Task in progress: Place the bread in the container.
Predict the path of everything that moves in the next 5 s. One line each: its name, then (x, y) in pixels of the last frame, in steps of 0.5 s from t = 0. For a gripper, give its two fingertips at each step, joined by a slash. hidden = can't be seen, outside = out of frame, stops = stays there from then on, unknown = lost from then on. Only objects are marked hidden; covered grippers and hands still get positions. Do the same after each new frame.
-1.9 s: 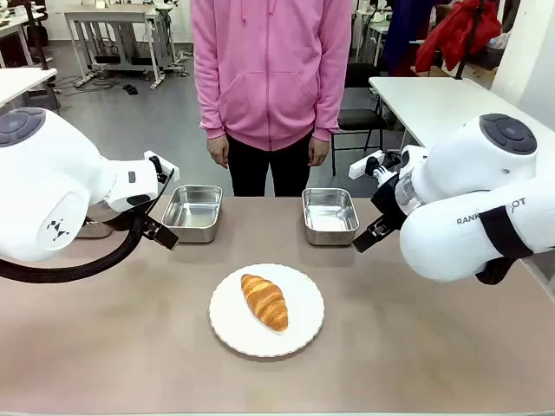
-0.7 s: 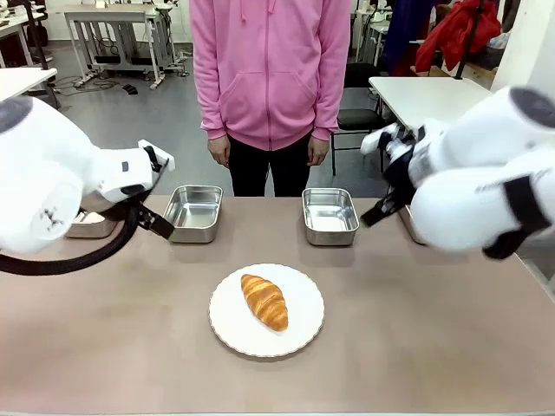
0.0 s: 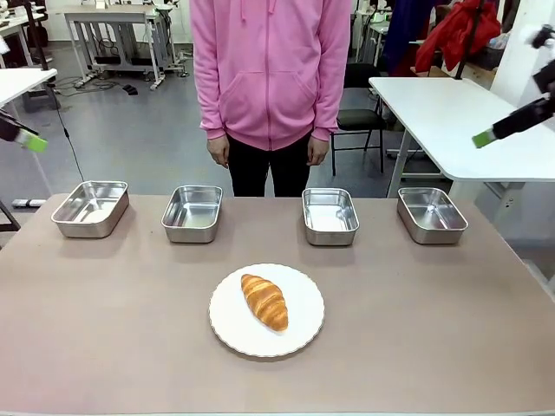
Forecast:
robot's left gripper: (52, 156)/(46, 145) (29, 157)/(30, 147) (22, 152)/(22, 142) outside/(4, 125) outside stops
robot's right gripper: (499, 134)/(475, 142) (517, 140)/(494, 145) (516, 138)/(492, 143) (535, 120)/(514, 123) (537, 118)/(519, 120) stops

